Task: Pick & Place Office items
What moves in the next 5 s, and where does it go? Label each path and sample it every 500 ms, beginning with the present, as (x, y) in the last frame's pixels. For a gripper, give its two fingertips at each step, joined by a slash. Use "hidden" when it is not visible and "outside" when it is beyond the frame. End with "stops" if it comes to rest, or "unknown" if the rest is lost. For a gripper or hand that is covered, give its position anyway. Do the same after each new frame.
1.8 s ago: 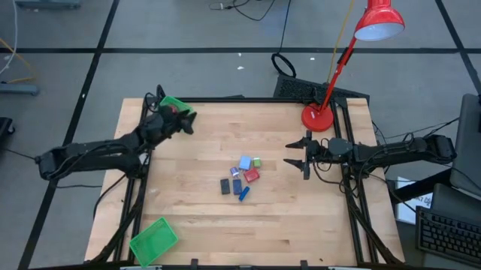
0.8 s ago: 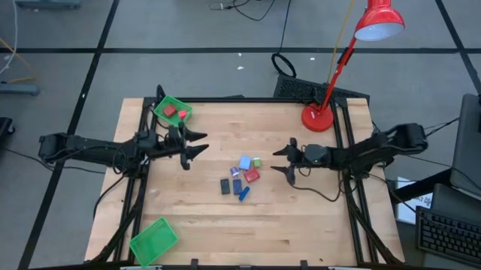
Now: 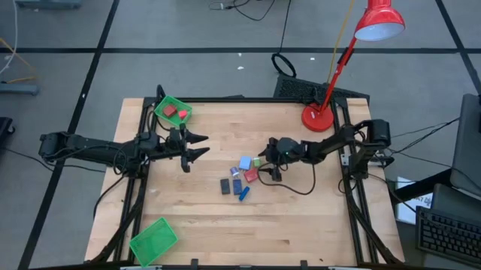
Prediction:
green and white eraser: (257, 162) (257, 162) (257, 162) (256, 163) (256, 163) (256, 163) (257, 164) (257, 164) (257, 164) (258, 158) (262, 152)
robot's right gripper: (258, 170)/(257, 157) (257, 169)/(257, 158) (257, 168)/(257, 159) (258, 168)/(258, 160) (257, 167)/(257, 160) (256, 168)/(256, 160) (257, 168)/(256, 161) (257, 168)/(257, 161) (257, 168)/(257, 162) (258, 163)/(257, 156) (263, 155)/(263, 148)

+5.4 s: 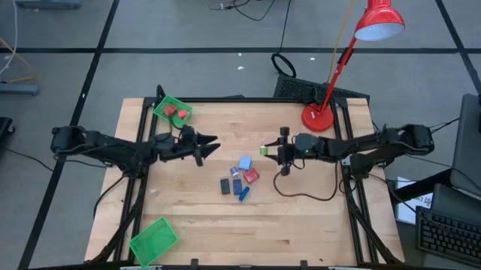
green and white eraser: (264, 150) (266, 145) (266, 145) (265, 146) (265, 146) (264, 147) (264, 147) (264, 146) (264, 145) (257, 136) (230, 123)
robot's left gripper: (218, 137)/(221, 144) (244, 139)/(248, 148) (259, 141)/(263, 150) (263, 143)/(267, 151) (264, 144)/(268, 152) (264, 144)/(268, 152) (265, 146)/(268, 154) (265, 147)/(268, 153) (266, 145)/(267, 150) (260, 135)/(262, 140) (231, 120)/(235, 125)
robot's right gripper: (264, 154)/(264, 147) (267, 149)/(268, 142) (266, 151)/(267, 144) (266, 152)/(267, 145) (264, 154)/(266, 147) (264, 155)/(265, 147) (264, 155)/(265, 148) (264, 155)/(265, 148) (264, 155)/(265, 147) (268, 158)/(270, 148) (281, 164)/(280, 154)

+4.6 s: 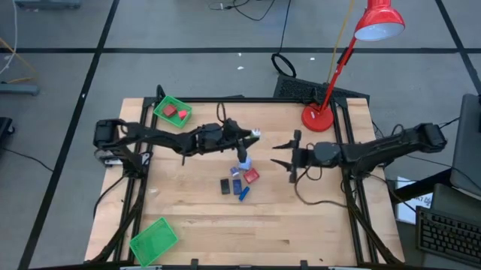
green and white eraser: (256, 134) (224, 121) (191, 115) (179, 117) (172, 117) (174, 116) (175, 116) (177, 117) hidden hidden hidden
robot's left gripper: (256, 132)/(259, 137) (224, 118)/(228, 122) (190, 114)/(195, 116) (176, 117)/(182, 117) (172, 118)/(178, 117) (176, 118)/(182, 117) (174, 117)/(181, 115) (178, 115)/(185, 114) (189, 110)/(194, 111) (199, 113)/(201, 117) (200, 114)/(203, 120)
robot's right gripper: (271, 159)/(272, 149) (283, 162)/(282, 152) (286, 150)/(285, 142) (286, 148)/(286, 140) (286, 148)/(286, 140) (286, 146)/(286, 138) (286, 148)/(286, 140) (286, 148)/(286, 140) (286, 150)/(285, 142) (273, 172)/(271, 163) (255, 179)/(253, 170)

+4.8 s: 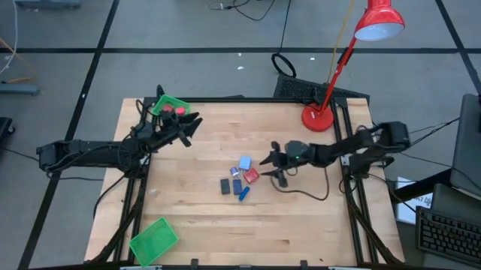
robot's right gripper: (260, 174)/(259, 165) (252, 183)/(249, 170) (258, 190)/(254, 178) (259, 188)/(255, 175) stops

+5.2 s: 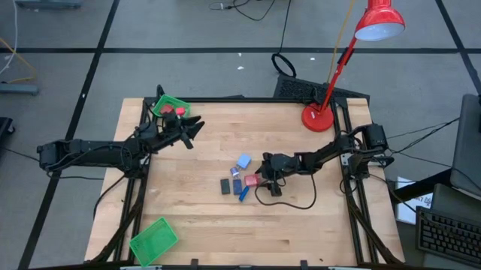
red rectangular box: (252, 180) (252, 180) (252, 180) (252, 180) (254, 179) (259, 168) (260, 156) (260, 151) stops
robot's left gripper: (201, 117)/(204, 122) (201, 117)/(204, 122) (201, 117)/(204, 122) (201, 117)/(204, 122) (201, 117)/(205, 122) (201, 117)/(204, 122) (209, 124)/(212, 129) (228, 142)/(230, 149) (249, 147)/(251, 154) (253, 142)/(256, 148) (254, 144)/(257, 153)
robot's right gripper: (256, 186)/(254, 174) (255, 186)/(253, 174) (255, 186)/(253, 175) (255, 185)/(253, 175) (258, 185)/(256, 175) (265, 172)/(263, 161) (265, 153)/(266, 142) stops

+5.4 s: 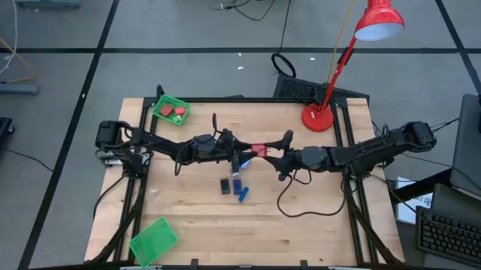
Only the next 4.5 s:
red rectangular box: (259, 150) (257, 152) (257, 151) (250, 142) (232, 130) (201, 122) (183, 120) (179, 119) (170, 115) (165, 113)
robot's left gripper: (254, 146)/(257, 153) (255, 147)/(257, 151) (255, 145)/(257, 150) (248, 137)/(250, 142) (230, 126)/(233, 131) (199, 119)/(204, 121) (181, 119)/(186, 120) (178, 119)/(183, 119) (167, 117)/(173, 116) (162, 113)/(167, 111)
robot's right gripper: (262, 156)/(263, 145) (261, 158)/(261, 148) (260, 159)/(261, 147) (266, 160)/(268, 146) (269, 169)/(268, 154) (270, 169)/(269, 155) (275, 157)/(274, 145) (283, 153)/(282, 140) stops

